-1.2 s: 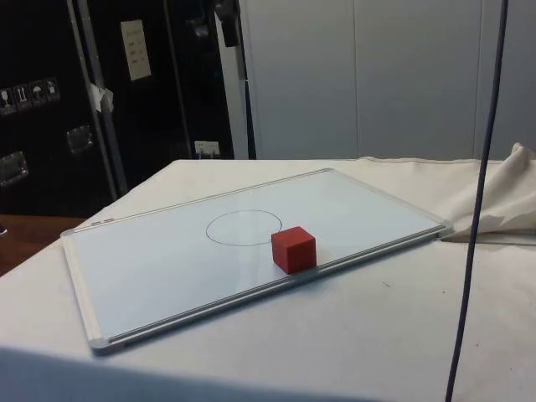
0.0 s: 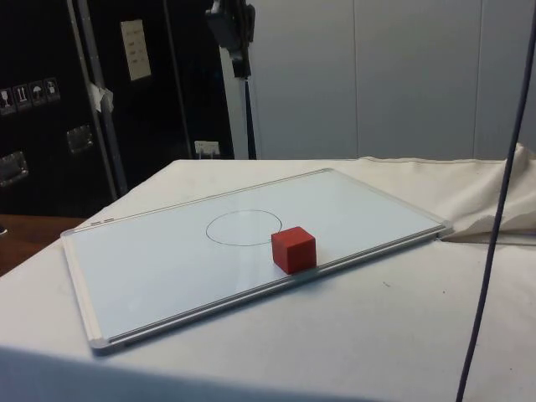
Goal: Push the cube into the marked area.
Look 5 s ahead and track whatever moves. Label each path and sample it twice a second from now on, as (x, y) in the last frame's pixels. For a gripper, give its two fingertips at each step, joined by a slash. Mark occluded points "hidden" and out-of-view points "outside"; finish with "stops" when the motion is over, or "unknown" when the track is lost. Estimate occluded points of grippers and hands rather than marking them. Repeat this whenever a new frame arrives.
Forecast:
robot gripper: (241, 77)/(243, 75) (265, 106)/(266, 104) (280, 143)/(282, 142) (292, 187)/(293, 185) (303, 231)/(304, 228) (308, 247)/(310, 245) (313, 257)/(315, 254) (315, 261)/(317, 258) (312, 260)/(315, 257) (306, 264)/(309, 261) (296, 268)/(299, 265)

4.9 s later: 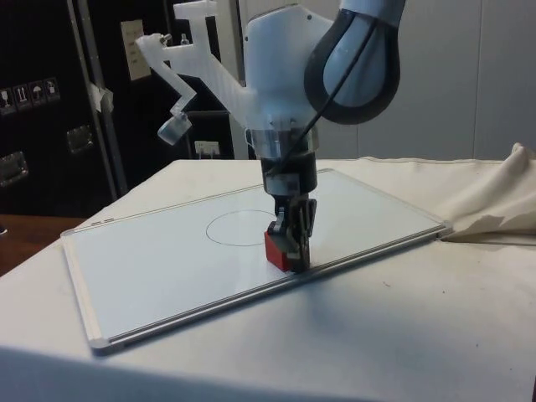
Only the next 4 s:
red cube: (286, 248) (277, 241) (275, 238) (267, 230) (259, 227) (255, 224) (247, 220) stops
robot gripper: (299, 271)/(302, 268) (283, 257)/(286, 255) (283, 249)/(286, 246) (280, 240)/(283, 237) (267, 230)/(270, 227) (262, 229)/(266, 227) (253, 226)/(256, 223) (240, 214)/(243, 211) (220, 198)/(224, 195)

